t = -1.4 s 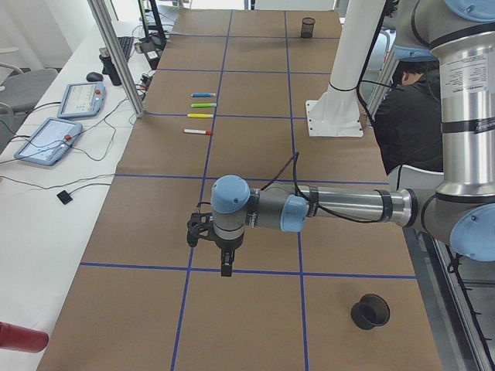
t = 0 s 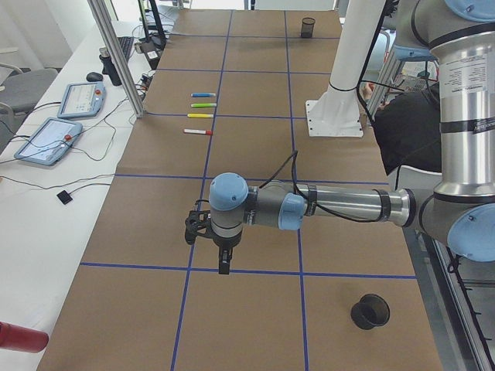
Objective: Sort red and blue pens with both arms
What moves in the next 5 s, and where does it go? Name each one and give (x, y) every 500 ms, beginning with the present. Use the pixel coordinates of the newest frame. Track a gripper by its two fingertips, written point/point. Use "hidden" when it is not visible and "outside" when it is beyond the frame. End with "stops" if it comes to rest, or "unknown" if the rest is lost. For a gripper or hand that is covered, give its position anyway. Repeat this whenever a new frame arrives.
robot's left gripper: (224, 270)/(227, 242) (222, 266)/(225, 238) (204, 251)/(211, 225) (186, 222)/(196, 198) (177, 166)/(188, 148) (183, 138)/(191, 123) (191, 132)/(195, 118) (200, 128)/(203, 116) (200, 131)/(202, 119) (201, 135)/(204, 124) (203, 136)/(205, 127)
robot's right gripper: (253, 12)/(253, 7) (253, 12)/(253, 6) (245, 12)/(245, 6) (239, 21)/(237, 14) (234, 24)/(232, 18) (225, 34)/(223, 27) (218, 41)/(216, 34) (215, 47)/(213, 40) (214, 49)/(213, 42) stops

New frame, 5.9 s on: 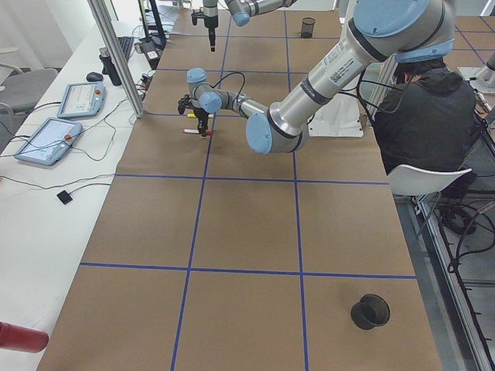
white pen with red cap: (198, 132) (198, 132) (197, 132) (191, 133) (180, 133) (171, 136) (165, 145) (162, 150) stops
robot's left gripper: (204, 137)/(206, 130) (204, 136)/(206, 130) (205, 135)/(206, 133) (199, 131)/(200, 129) (190, 129)/(190, 127) (179, 142)/(179, 139) (172, 152)/(172, 149) stops
robot's right gripper: (213, 52)/(213, 45) (213, 52)/(212, 45) (213, 52)/(212, 45) (213, 52)/(212, 45) (212, 59)/(212, 51) (207, 71)/(208, 62) (204, 85)/(206, 76) (205, 92)/(207, 84) (206, 97)/(207, 88) stops

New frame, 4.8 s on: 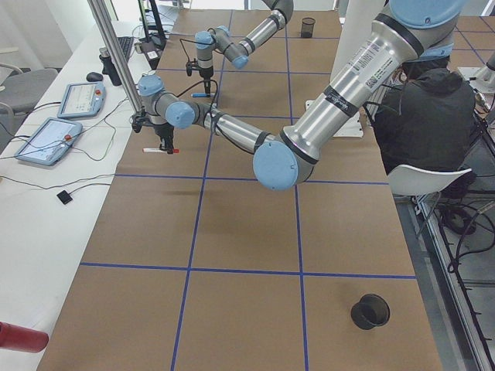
white pen with red cap: (161, 150) (161, 150) (160, 151) (160, 152) (161, 155) (165, 163) (169, 173) (180, 201) (191, 229) (203, 227) (203, 223)
blue pen: (203, 95) (203, 95) (203, 95) (201, 90) (197, 80) (204, 60) (212, 39) (231, 27) (252, 15) (272, 9) (285, 8)
robot's left gripper: (171, 153)/(171, 151) (170, 154)/(171, 151) (170, 154)/(171, 151) (170, 154)/(171, 151) (171, 158)/(172, 155) (169, 166)/(170, 163) (180, 179)/(181, 176) (186, 215)/(188, 211) (203, 236)/(205, 232) (214, 234)/(217, 231) (215, 232)/(217, 228)
robot's right gripper: (208, 97)/(208, 91) (209, 98)/(208, 93) (209, 97)/(209, 94) (207, 96)/(207, 94) (202, 83)/(202, 81) (210, 61)/(210, 59) (219, 40)/(218, 38) (237, 25)/(236, 23) (259, 16)/(258, 14) (279, 9)/(278, 7) (293, 4)/(292, 3)

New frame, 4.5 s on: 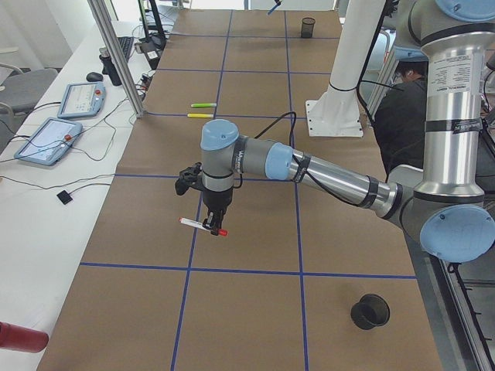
white pen with red cap: (203, 226) (203, 223) (203, 220) (202, 217) (202, 215) (202, 214) (202, 212) (202, 211) (202, 211) (213, 222) (229, 237)
blue pen: (274, 8) (286, 8) (299, 7) (306, 7) (308, 9) (310, 11) (310, 13) (309, 18) (307, 25) stops
robot's left gripper: (215, 234)/(217, 230) (215, 232)/(217, 228) (215, 229)/(217, 225) (214, 225)/(216, 221) (214, 223)/(216, 219) (213, 222)/(216, 219) (213, 221)/(215, 217) (213, 220)/(215, 217) (213, 220)/(215, 216) (214, 220)/(216, 217) (228, 234)/(230, 230)
robot's right gripper: (280, 8)/(279, 7) (294, 4)/(293, 3) (305, 5)/(305, 4) (314, 6)/(314, 5) (315, 8)/(316, 7) (316, 10)/(316, 9) (316, 11)/(316, 10) (316, 12)/(317, 11) (316, 12)/(317, 11) (310, 13)/(312, 10) (291, 11)/(292, 6)

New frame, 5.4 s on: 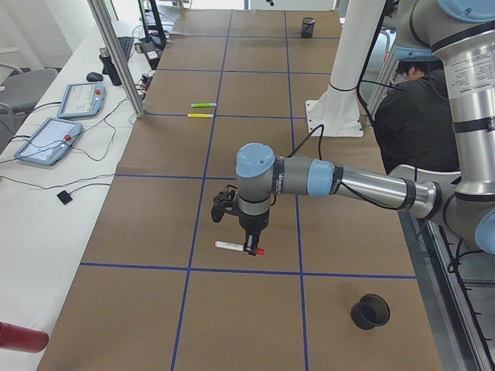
white pen with red cap: (240, 248) (283, 266) (326, 284) (355, 297) (370, 305) (378, 307) (379, 305) (378, 306) (375, 307) stops
robot's left gripper: (251, 253)/(253, 249) (297, 277)/(296, 272) (342, 287)/(340, 281) (374, 288)/(370, 282) (390, 291)/(385, 287) (395, 286)/(390, 282) (398, 285)/(393, 281) (392, 286)/(387, 283) (388, 288)/(376, 280) (389, 297)/(362, 278) (353, 304)/(330, 276)
robot's right gripper: (274, 9)/(276, 2) (259, 9)/(261, 1) (251, 9)/(254, 1) (248, 9)/(250, 1) stops

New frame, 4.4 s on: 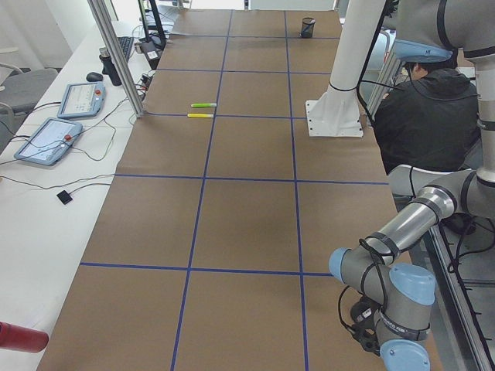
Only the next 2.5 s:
robot's left gripper: (391, 295)/(365, 278) (361, 301)/(337, 276) (315, 319)/(298, 285) (248, 298)/(241, 264) (216, 267)/(216, 237) (215, 256)/(216, 229)
robot's right gripper: (248, 8)/(250, 1) (247, 7)/(249, 0) (244, 7)/(246, 1) (242, 8)/(244, 1) (236, 8)/(239, 2) (231, 10)/(235, 4)

